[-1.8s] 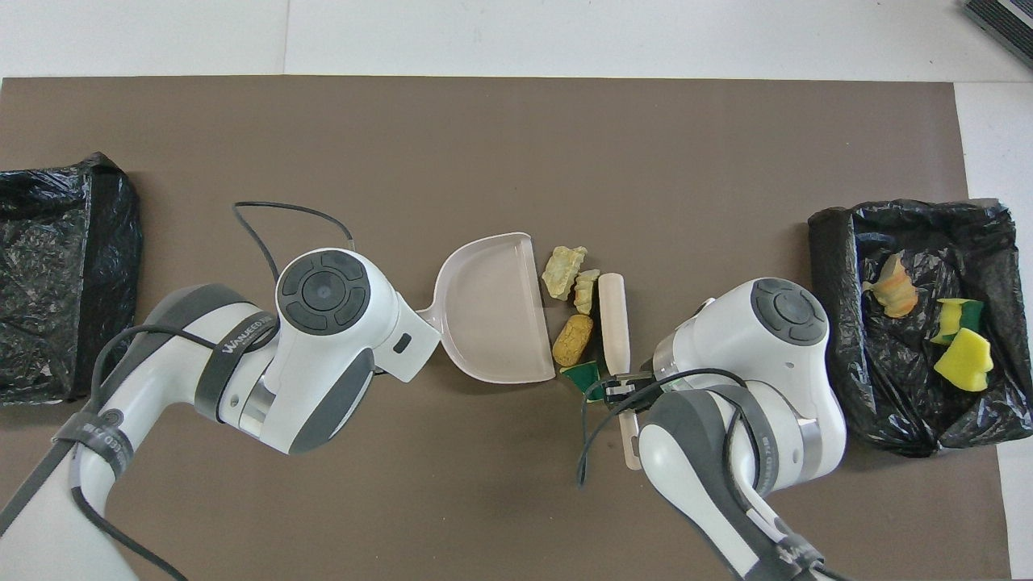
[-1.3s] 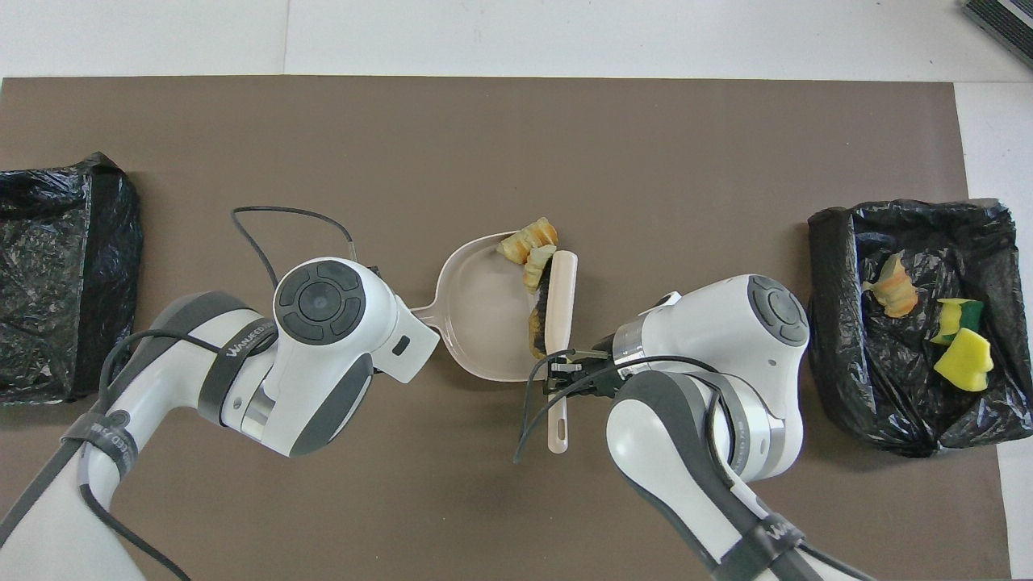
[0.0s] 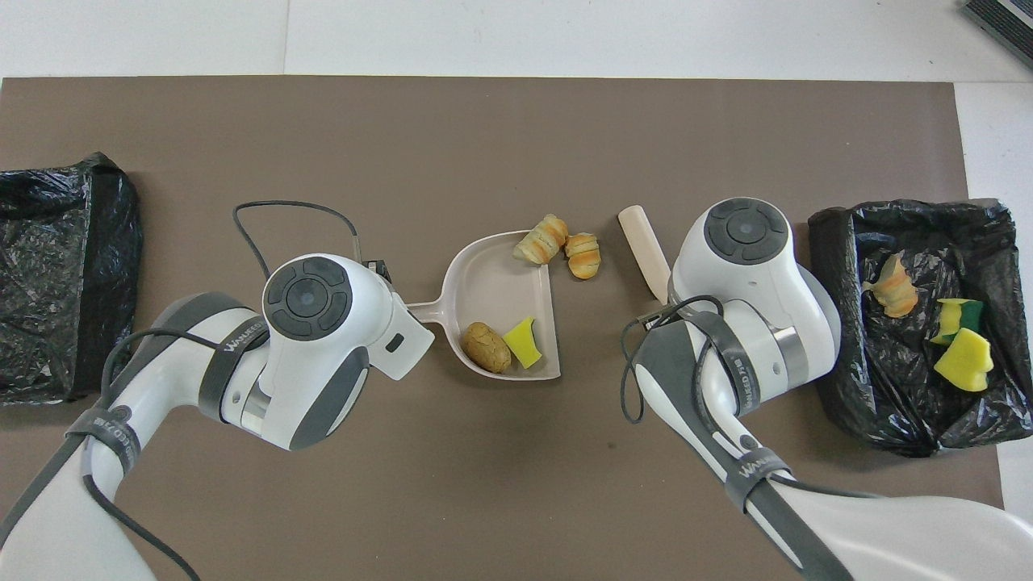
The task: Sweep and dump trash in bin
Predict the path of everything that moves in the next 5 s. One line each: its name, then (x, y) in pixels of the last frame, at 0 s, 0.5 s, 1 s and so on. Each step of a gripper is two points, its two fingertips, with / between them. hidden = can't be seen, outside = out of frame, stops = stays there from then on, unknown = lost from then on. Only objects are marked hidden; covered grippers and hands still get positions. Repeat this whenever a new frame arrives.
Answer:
beige dustpan: (489, 307) (489, 307) (489, 306) (477, 296) (417, 259) (317, 244) (185, 267) (26, 315) (7, 305) (0, 296) (0, 292)
beige hand brush: (665, 299) (567, 321) (561, 335) (594, 354) (592, 427) (550, 447) (530, 461) (523, 465) (526, 463) stops
long striped pastry piece: (541, 240) (470, 288) (483, 295) (466, 285) (396, 248) (300, 230) (170, 250) (7, 292) hidden hidden hidden
short striped pastry piece: (583, 255) (505, 276) (507, 276) (495, 267) (430, 229) (340, 211) (216, 230) (51, 269) (8, 256) hidden (5, 247)
brown potato: (486, 345) (487, 347) (493, 347) (480, 339) (412, 306) (312, 292) (176, 316) (7, 366) hidden hidden hidden
yellow and green sponge piece: (523, 341) (525, 342) (526, 341) (517, 330) (453, 295) (356, 284) (223, 311) (51, 359) (8, 343) hidden (8, 326)
robot's left gripper: (389, 322)/(387, 301) (390, 324)/(389, 304) (397, 326)/(395, 306) (364, 310)/(360, 290) (272, 272)/(269, 250) (151, 262)/(151, 239) outside outside outside outside outside
robot's right gripper: (638, 332)/(623, 338) (582, 354)/(566, 357) (591, 375)/(574, 377) (623, 433)/(602, 432) (597, 485)/(577, 485) (551, 496)/(533, 498) (533, 497)/(516, 497) (535, 497)/(518, 498) (538, 495)/(518, 496) (568, 460)/(505, 456) (599, 427)/(532, 418)

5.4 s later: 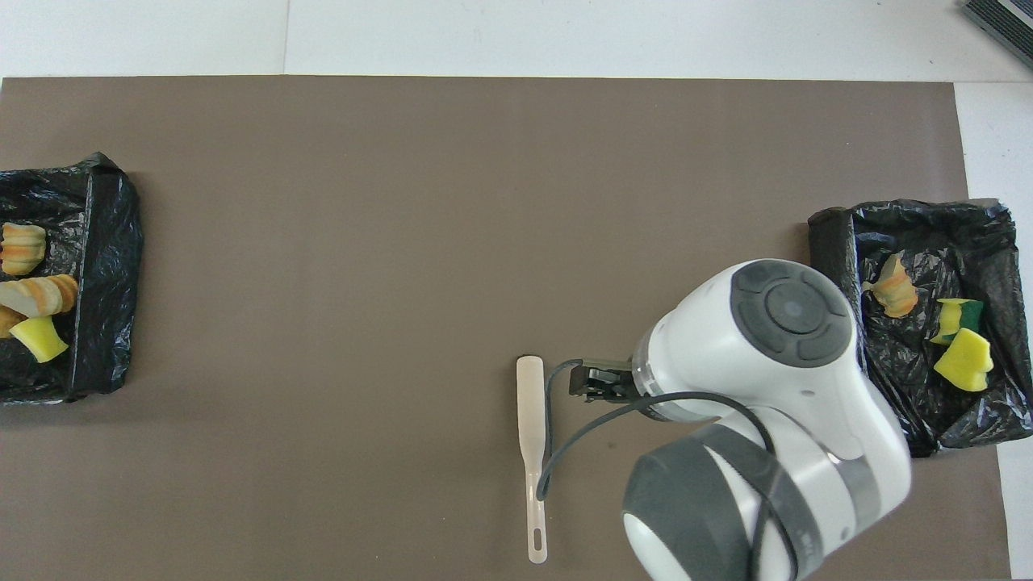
beige dustpan: hidden hidden (23, 266) (69, 256) (210, 217) (325, 205) (434, 208) (499, 227) (508, 237) stops
long striped pastry piece: (37, 295) (36, 297) hidden hidden (55, 273) hidden (55, 273) stops
robot's left gripper: outside outside outside outside (124, 278)/(107, 260) (284, 284)/(262, 276) (425, 295)/(404, 291) (508, 313)/(487, 313) (522, 320)/(502, 322) (513, 298)/(461, 308) (409, 252)/(345, 263)
robot's right gripper: (665, 404)/(592, 393) (821, 365)/(742, 358) (896, 336)/(810, 327) (962, 318)/(871, 308) (972, 325)/(881, 316) (998, 321)/(908, 313) (1008, 309)/(917, 301) (1011, 310)/(920, 301) (999, 308)/(909, 301) stops

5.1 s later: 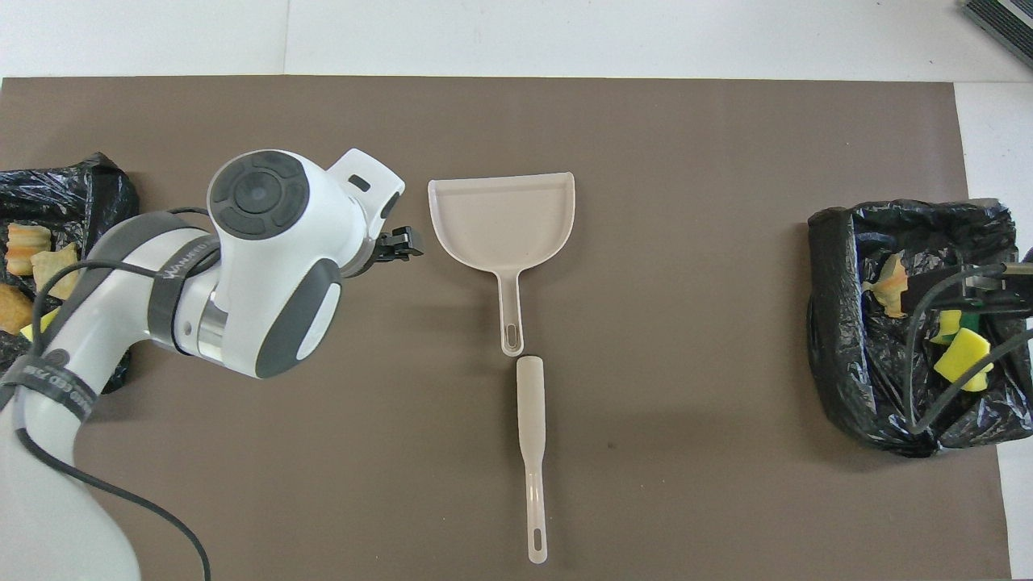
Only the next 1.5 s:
robot's left gripper: (383, 245)/(318, 255) (268, 229)/(200, 229) (169, 248)/(93, 235) (137, 259)/(54, 247)

